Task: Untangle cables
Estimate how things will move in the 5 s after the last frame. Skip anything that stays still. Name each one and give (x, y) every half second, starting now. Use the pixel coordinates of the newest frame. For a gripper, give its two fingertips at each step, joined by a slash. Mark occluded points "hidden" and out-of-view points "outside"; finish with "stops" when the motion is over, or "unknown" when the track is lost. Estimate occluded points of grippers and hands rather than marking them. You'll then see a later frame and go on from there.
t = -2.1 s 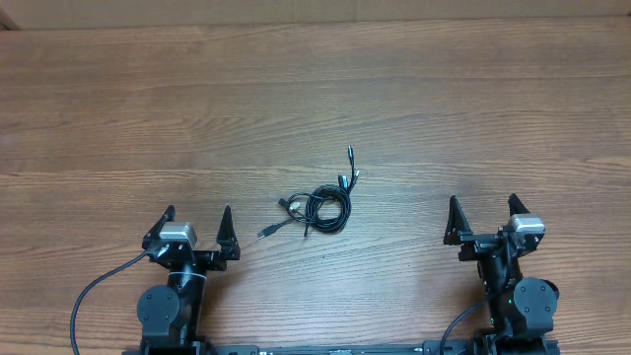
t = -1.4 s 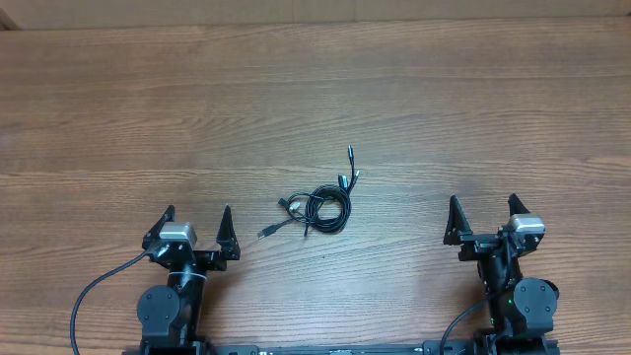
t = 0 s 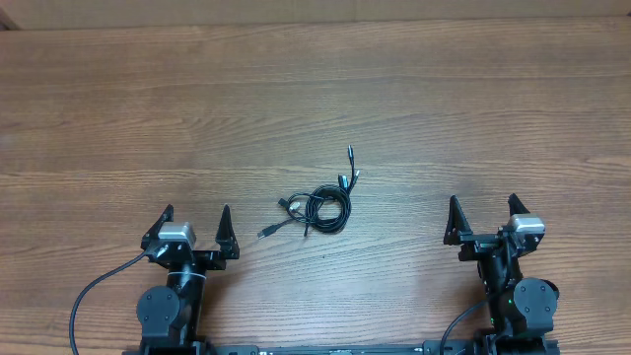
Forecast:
tangled black cable bundle: (322, 205) (322, 205) (322, 205) (322, 205) (322, 205) (322, 205) (322, 205) (322, 205) (322, 205) (327, 187) (332, 167)
robot's left gripper: (173, 207)/(225, 207) (175, 208)/(224, 206) (177, 212)/(226, 209) (178, 209)/(227, 204) (189, 192)/(236, 186) (251, 173)/(298, 187) (286, 171)/(330, 191) (315, 191)/(348, 214) (312, 204)/(322, 210) (322, 167)/(322, 167) (328, 168)/(328, 168)

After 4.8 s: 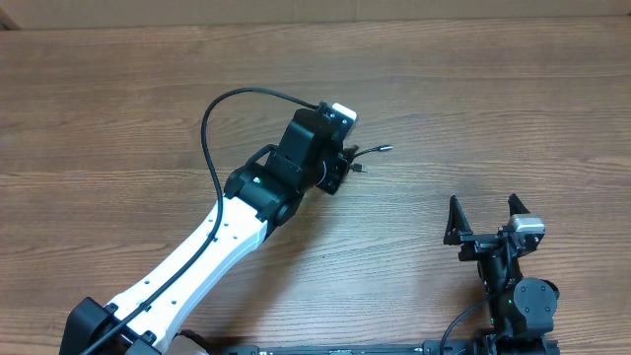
tangled black cable bundle: (333, 166) (330, 169) (312, 172) (295, 174) (290, 174) (299, 169) (313, 161) (327, 154) (335, 150) (360, 167) (377, 179)
robot's left gripper: (336, 149)/(336, 149) (315, 178)/(315, 178) (291, 178)/(291, 178) (235, 165)/(271, 160) (274, 177)/(308, 179) (302, 175)/(321, 180) (318, 185)/(319, 185) (336, 158)/(337, 158) (339, 162)/(339, 162) (363, 182)/(364, 183) (385, 196)/(385, 196)
robot's right gripper: (456, 200)/(511, 198) (456, 200)/(510, 198) (456, 200)/(510, 198) (457, 198)/(503, 201) (435, 207)/(477, 207) (432, 209)/(472, 209) (432, 209)/(472, 209) (431, 209)/(472, 209) (430, 218)/(471, 219) (441, 217)/(486, 226) (415, 200)/(453, 210)

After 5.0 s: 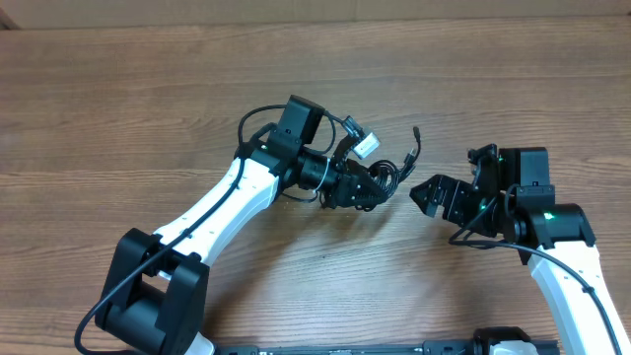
tangled black cable bundle: (377, 179) (374, 178) (388, 188) (389, 188) (389, 188) (389, 188) (392, 186) (374, 184) (377, 183) (387, 180) (395, 183)
robot's left gripper: (385, 196)/(385, 196) (383, 196)/(383, 196) (398, 209)/(398, 210) (398, 209)/(398, 210) (397, 209)/(397, 209) (397, 208)/(397, 209) (400, 205)/(400, 206) (392, 206)/(392, 207) (371, 198)/(371, 198) (398, 203)/(399, 203) (400, 202)/(400, 202)
robot's right gripper: (415, 200)/(453, 210) (400, 193)/(420, 197) (406, 196)/(410, 197) (405, 200)/(411, 202) (405, 204)/(410, 205) (405, 204)/(410, 206) (405, 203)/(409, 205) (410, 206)/(410, 206) (428, 214)/(435, 217) (409, 202)/(418, 207) (410, 203)/(417, 206)

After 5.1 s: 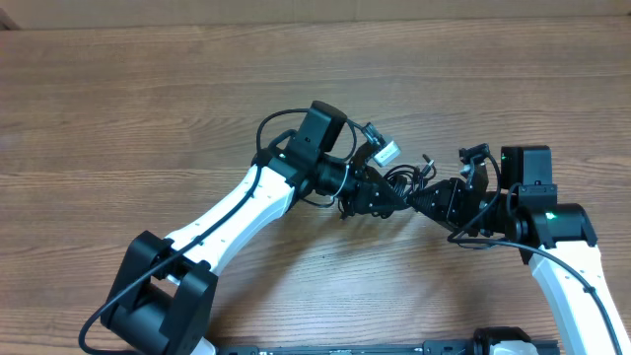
tangled black cable bundle: (397, 183) (401, 185) (371, 209) (339, 195) (308, 167) (335, 200) (337, 201) (347, 205) (367, 200) (367, 184) (364, 183)
robot's left gripper: (402, 204)/(403, 204) (407, 206)/(407, 206) (369, 206)/(369, 207) (307, 87)/(307, 87) (333, 140)/(334, 140) (321, 154)/(342, 165) (312, 189)/(330, 194) (333, 182)/(337, 183) (399, 178)/(399, 178) (412, 155)/(412, 155) (412, 165)/(412, 165)
robot's right gripper: (411, 204)/(416, 206) (413, 200)/(414, 200) (467, 210)/(467, 210) (443, 204)/(466, 218) (444, 206)/(467, 220) (444, 206)/(467, 220) (444, 206)/(467, 220) (443, 206)/(467, 220) (439, 206)/(467, 223) (412, 192)/(436, 207) (399, 181)/(419, 192)

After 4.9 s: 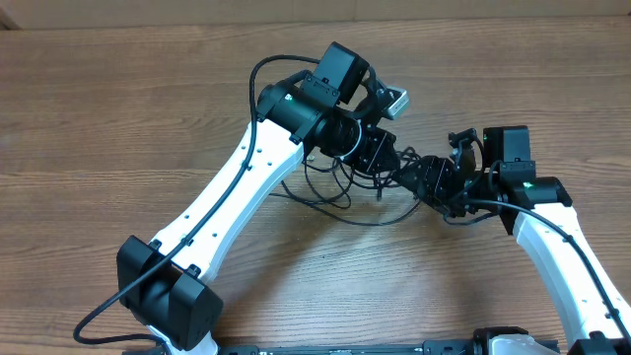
tangled black cable bundle: (362, 184) (375, 177) (375, 177) (375, 177) (375, 177) (375, 177) (375, 177) (376, 184) (376, 200) (375, 218) (377, 223)
robot's left gripper: (396, 164)/(396, 164) (362, 131)/(362, 131) (385, 105)/(403, 113) (397, 149)/(412, 158) (388, 146)/(402, 155) (393, 142)/(406, 151) (390, 146)/(403, 154) (398, 151)/(398, 151) (404, 161)/(404, 162) (410, 195)/(410, 196) (408, 208)/(408, 208)
robot's right gripper: (397, 182)/(416, 194) (436, 221)/(447, 228) (439, 225)/(461, 239) (441, 228)/(464, 243) (441, 228)/(464, 243) (441, 228)/(464, 243) (441, 229)/(464, 244) (441, 229)/(464, 244) (441, 222)/(467, 239) (430, 208)/(454, 215) (438, 219)/(463, 232)

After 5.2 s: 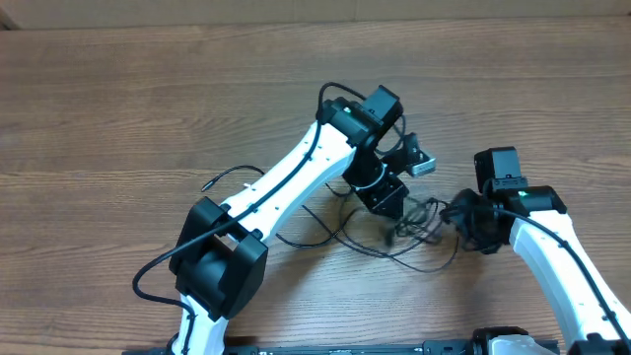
tangled black cable bundle: (378, 225) (375, 213) (375, 213) (375, 213) (375, 214) (375, 215) (375, 213) (371, 204) (368, 188) (369, 185) (367, 191)
robot's left gripper: (400, 214)/(400, 215) (392, 183)/(392, 183) (402, 163)/(406, 164) (402, 179)/(412, 182) (398, 192)/(406, 195) (399, 192)/(405, 195) (399, 188)/(405, 192) (397, 182)/(397, 182) (414, 145)/(414, 145) (405, 152)/(405, 152) (423, 168)/(423, 168)
robot's right gripper: (452, 222)/(475, 238) (449, 225)/(473, 241) (447, 225)/(471, 241) (447, 225)/(471, 241) (447, 225)/(471, 241) (447, 225)/(471, 241) (447, 226)/(471, 241) (447, 226)/(471, 242) (438, 216)/(462, 230) (408, 193)/(428, 202) (416, 181)/(435, 193)

